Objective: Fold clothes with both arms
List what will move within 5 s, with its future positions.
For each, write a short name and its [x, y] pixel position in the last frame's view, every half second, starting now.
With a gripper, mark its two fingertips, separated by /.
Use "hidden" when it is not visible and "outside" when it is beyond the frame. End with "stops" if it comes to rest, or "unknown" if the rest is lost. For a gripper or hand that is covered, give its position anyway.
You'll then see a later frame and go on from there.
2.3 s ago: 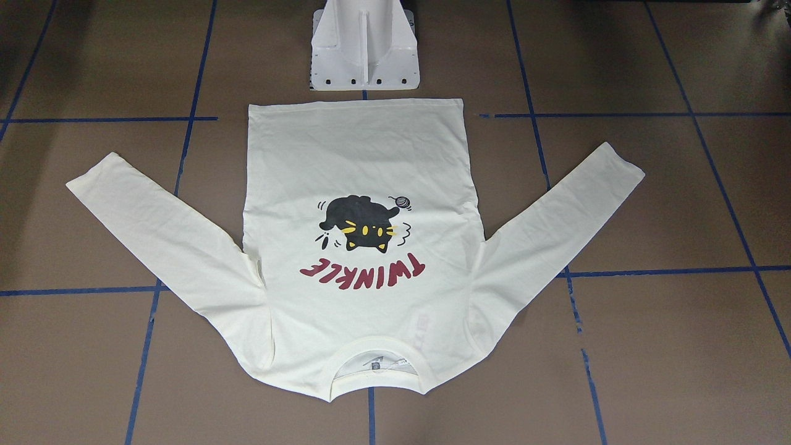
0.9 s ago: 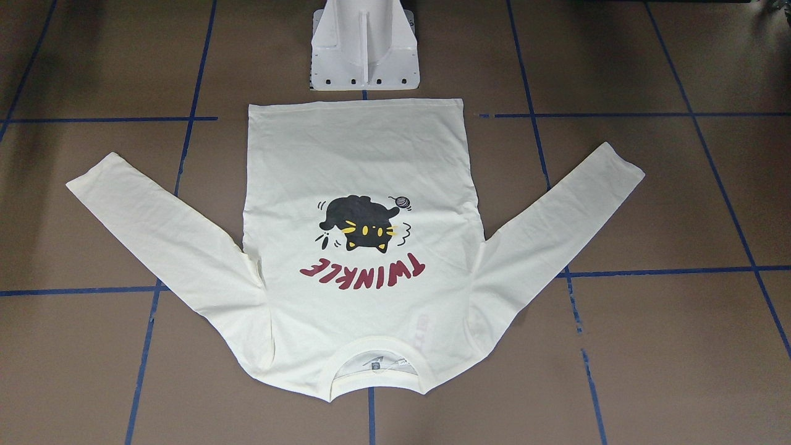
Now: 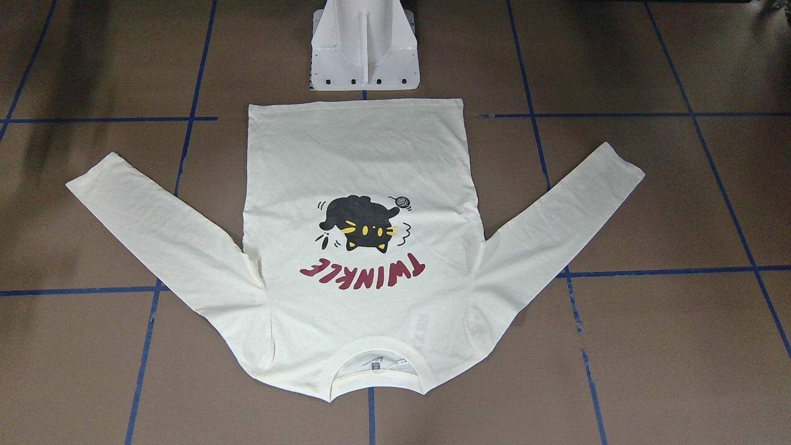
cream long-sleeve shirt with cat print: [361, 247] [361, 247] [361, 247] [361, 247] [361, 247] [361, 247] [361, 247] [363, 248] [369, 248] [378, 248] [386, 247]
robot's right gripper: outside [57, 181]/[26, 183] [72, 179]/[48, 179] [79, 180]/[56, 179] [82, 183]/[61, 182] [81, 185]/[62, 184] [80, 187]/[80, 187] [101, 185]/[101, 185] [169, 208]/[168, 208] [255, 212]/[255, 212] [376, 233]/[375, 233]

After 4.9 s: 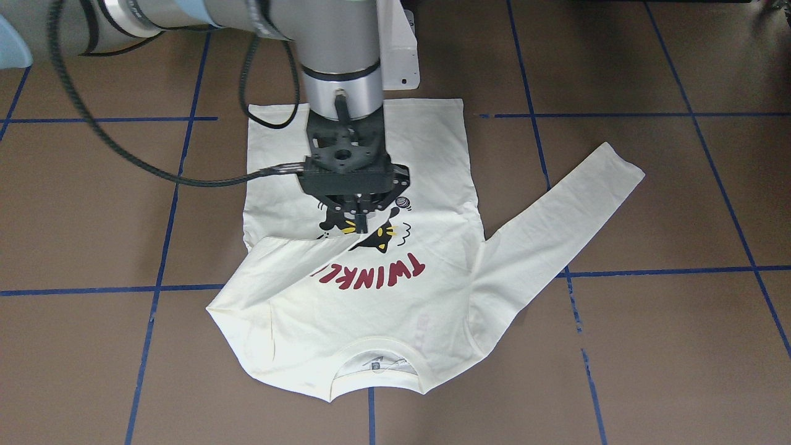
robot's left gripper: outside outside outside outside outside [747, 210]/[700, 182] [683, 184]/[642, 159] [642, 175]/[608, 151] [628, 163]/[598, 139] stops
robot's right gripper: [358, 230]/[358, 230] [445, 249]/[444, 249] [484, 247]/[479, 246] [512, 251]/[465, 246] [467, 273]/[408, 265] [313, 302]/[248, 306] [132, 293]/[63, 309] [48, 245]/outside [36, 235]/outside [31, 233]/outside [30, 233]/outside

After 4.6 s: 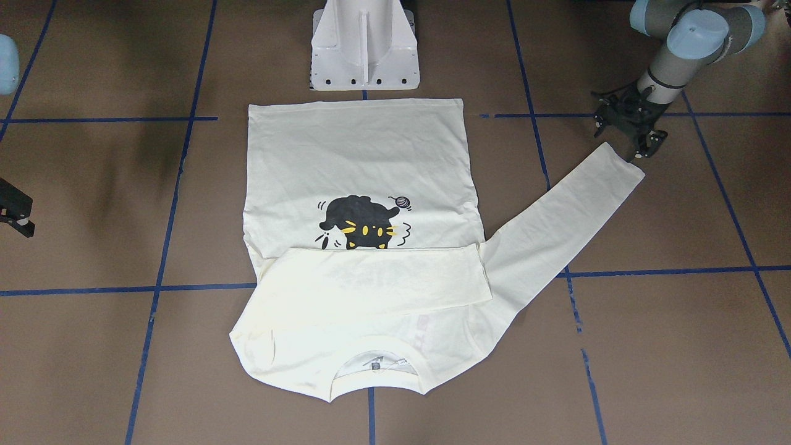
cream long-sleeve shirt with cat print: [389, 246] [389, 246] [389, 246] [389, 247] [388, 248] [384, 249] [380, 250] [375, 251] [367, 250] stops
robot's left gripper: [628, 161]/[598, 137] [629, 163]/[600, 140] [627, 163]/[598, 140] [619, 162]/[604, 150] [612, 163]/[612, 162] [615, 182]/[614, 182] [610, 221]/[609, 220] [537, 249]/[535, 248] [398, 259]/[397, 258] [327, 254]/[325, 254] [309, 255]/[298, 252]
robot's right gripper: [31, 233]/outside [30, 233]/outside [29, 233]/outside [28, 233]/outside [26, 233]/outside [25, 233]/outside [23, 232]/outside [18, 232]/outside [15, 234]/outside stops

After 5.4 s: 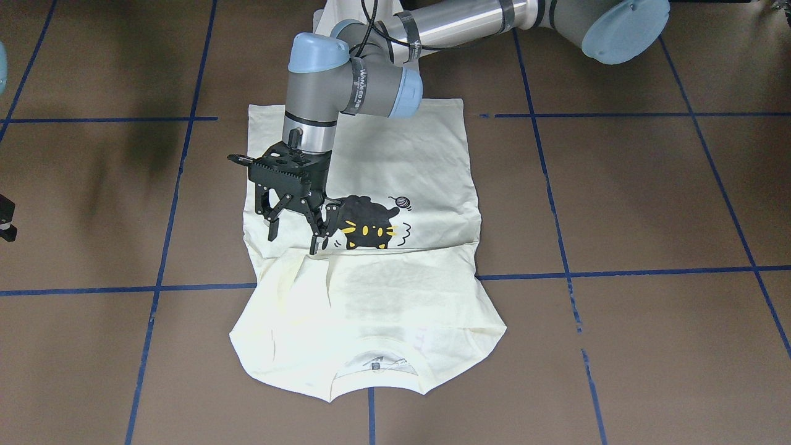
robot's left gripper: [308, 253]/[276, 242] [329, 256]/[281, 236] [417, 281]/[367, 257] [536, 316]/[484, 285] [598, 328]/[544, 294] [603, 328]/[549, 294] stops
robot's right gripper: [13, 236]/outside [36, 238]/outside [123, 245]/[61, 262] [224, 251]/[167, 268] [303, 254]/[256, 270] [337, 259]/[303, 271] [337, 267]/[314, 277] [335, 266]/[314, 276] [327, 267]/[310, 275] [314, 271]/[314, 271] [268, 267]/[268, 267]

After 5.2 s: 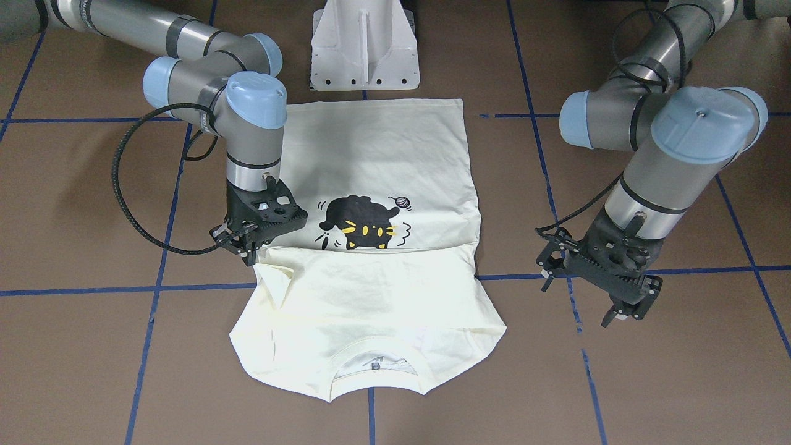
robot's left gripper: [602, 322]/[547, 290] [604, 322]/[549, 290] [601, 308]/[545, 279] [560, 225]/[511, 206] [515, 164]/[472, 149] [473, 117]/[442, 112] [460, 95]/[439, 95] [461, 95]/[443, 95] stops
robot's right gripper: [250, 263]/[250, 263] [232, 267]/[231, 267] [253, 257]/[211, 268] [271, 217]/[220, 223] [269, 146]/[228, 146] [278, 106]/[244, 106] [270, 95]/[238, 98] stops

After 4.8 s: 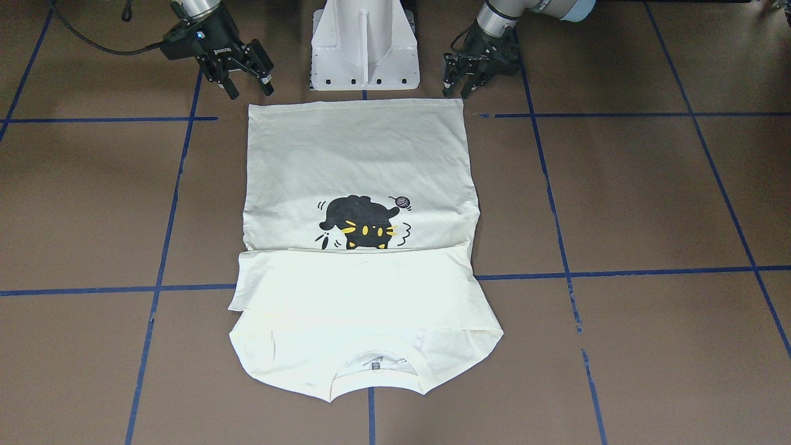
robot's left gripper: [461, 98]/[444, 96] [462, 98]/[445, 96] [464, 101]/[447, 99] [465, 102]/[448, 100] [465, 102]/[449, 101] [464, 104]/[448, 102] [458, 105]/[448, 104] [453, 106]/[452, 106] [452, 110]/[451, 109] [453, 114]/[452, 114] [453, 116]/[453, 116]
robot's right gripper: [270, 95]/[238, 98] [270, 95]/[238, 99] [270, 95]/[238, 99] [270, 96]/[238, 99] [270, 96]/[238, 99] [270, 96]/[237, 100] [270, 96]/[237, 100] [269, 97]/[237, 100] [262, 102]/[233, 101] [252, 109]/[227, 103] [262, 115]/[241, 110]

